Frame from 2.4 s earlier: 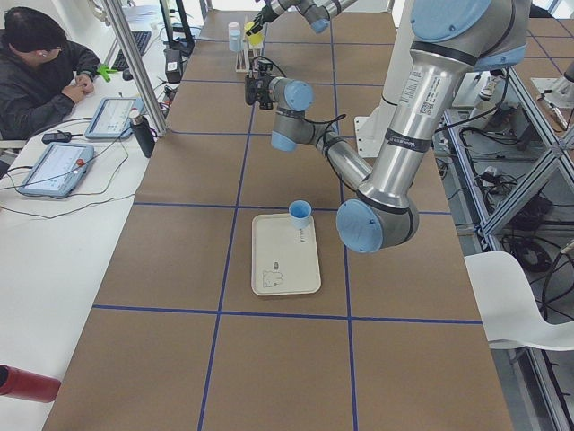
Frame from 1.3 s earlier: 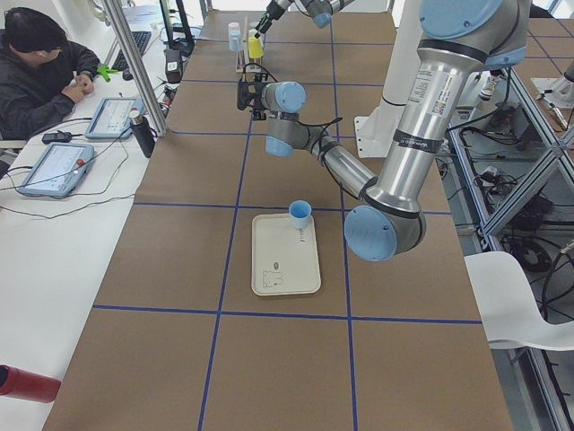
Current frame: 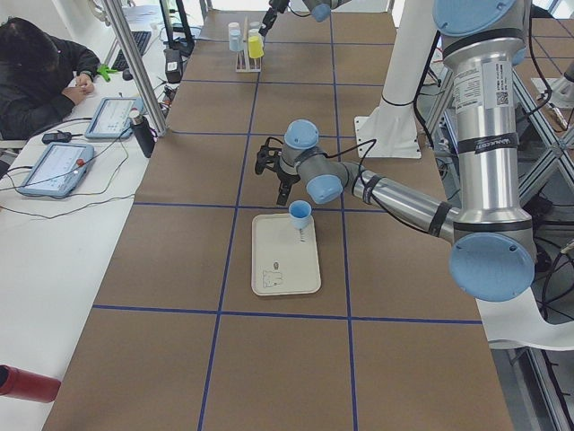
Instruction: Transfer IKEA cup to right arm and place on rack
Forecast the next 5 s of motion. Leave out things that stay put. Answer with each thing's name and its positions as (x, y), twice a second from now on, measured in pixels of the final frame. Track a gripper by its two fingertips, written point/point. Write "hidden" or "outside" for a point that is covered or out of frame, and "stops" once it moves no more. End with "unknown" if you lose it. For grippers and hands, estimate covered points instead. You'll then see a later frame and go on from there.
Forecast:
light blue cup: (300, 215) (300, 215) (300, 215) (300, 215) (300, 215) (285, 207) (264, 197) (248, 174) (238, 138) (229, 102) (237, 94)
robot's left gripper: (280, 202)/(286, 179) (298, 221)/(303, 200) (299, 225)/(304, 207) (298, 225)/(302, 210) (299, 224)/(301, 216) (299, 221)/(299, 221) (276, 215)/(276, 215) (242, 171)/(242, 171) (234, 134)/(233, 133) (235, 110)/(235, 109) (241, 106)/(241, 105)
robot's right gripper: (260, 35)/(262, 37) (260, 37)/(263, 39) (260, 37)/(262, 40) (260, 38)/(262, 40) (260, 38)/(262, 40) (260, 38)/(262, 40) (261, 38)/(263, 41) (261, 38)/(263, 41) (259, 37)/(262, 41) (248, 33)/(253, 42) (245, 33)/(250, 49)

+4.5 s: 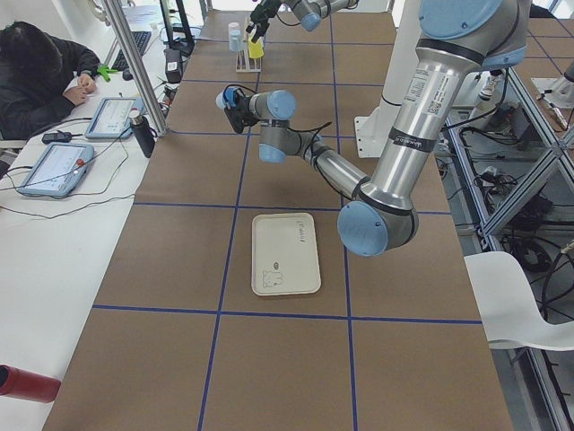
light blue cup: (228, 100) (237, 93) (246, 84) (253, 71) (259, 62) (261, 59) (263, 56) stops
robot's left gripper: (235, 109)/(235, 109) (242, 105)/(242, 105) (256, 90)/(256, 90) (266, 77)/(266, 76) (265, 69)/(265, 69) (266, 66)/(266, 66) (269, 63)/(269, 63) stops
robot's right gripper: (248, 33)/(252, 43) (245, 33)/(250, 49) (251, 36)/(255, 55) (253, 42)/(257, 60) stops

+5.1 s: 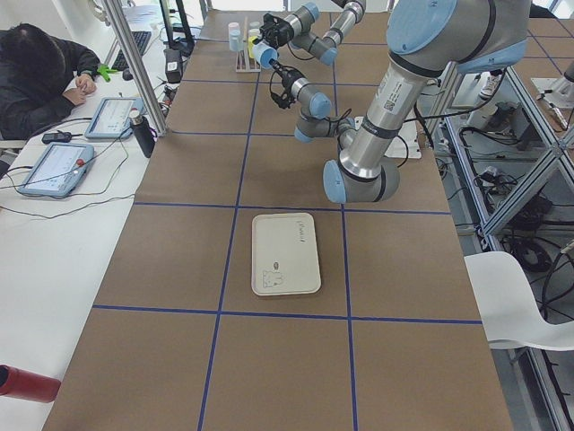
light blue cup: (265, 55) (265, 54) (261, 51) (250, 43) (241, 36) (233, 29) (226, 23) (227, 27) (231, 34) (233, 38) (234, 41)
robot's left gripper: (271, 61)/(271, 61) (273, 62)/(270, 59) (277, 68)/(266, 56) (270, 69)/(260, 55) (265, 80)/(258, 62) (257, 93)/(252, 72) (259, 109)/(258, 85) stops
robot's right gripper: (254, 44)/(257, 63) (253, 48)/(256, 62) (251, 46)/(254, 60) (241, 36)/(243, 49) (222, 28)/(226, 36) (214, 23)/(220, 21) (215, 23)/(220, 16) (218, 27)/(222, 20) (222, 35)/(226, 28) (227, 38)/(230, 31) (228, 39)/(232, 32)

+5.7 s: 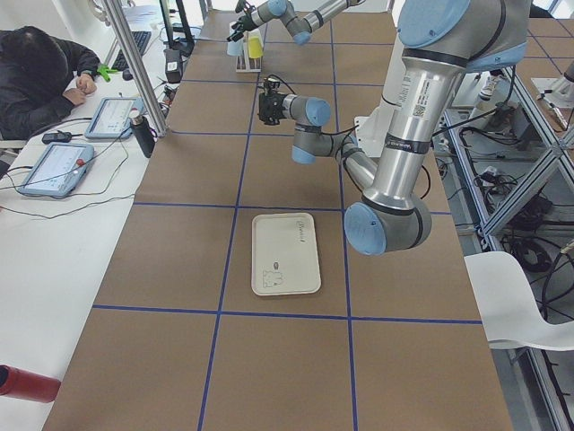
robot's left gripper: (259, 113)/(259, 88) (247, 116)/(250, 91) (224, 141)/(237, 120) (203, 184)/(223, 166) (195, 230)/(213, 205) (199, 268)/(214, 239) (193, 295)/(211, 268) (201, 316)/(220, 289) (223, 305)/(237, 276) (239, 306)/(250, 276) (241, 306)/(252, 275)
robot's right gripper: (228, 40)/(232, 29) (228, 22)/(231, 12) (242, 2)/outside (257, 1)/outside (269, 5)/outside (275, 9)/(272, 2) (278, 10)/(275, 3) (279, 11)/(277, 4) stops

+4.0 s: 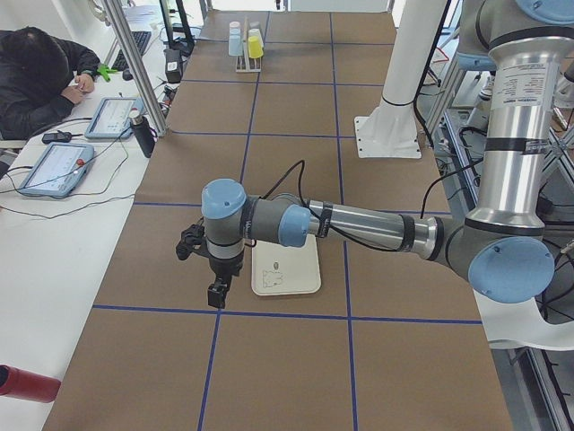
robot's left gripper: (221, 305)/(236, 277) (238, 306)/(249, 276) (241, 306)/(252, 275) (241, 305)/(252, 275) (240, 304)/(250, 273) (239, 302)/(250, 272) (238, 303)/(250, 273) (238, 302)/(247, 271) (237, 301)/(242, 270) stops

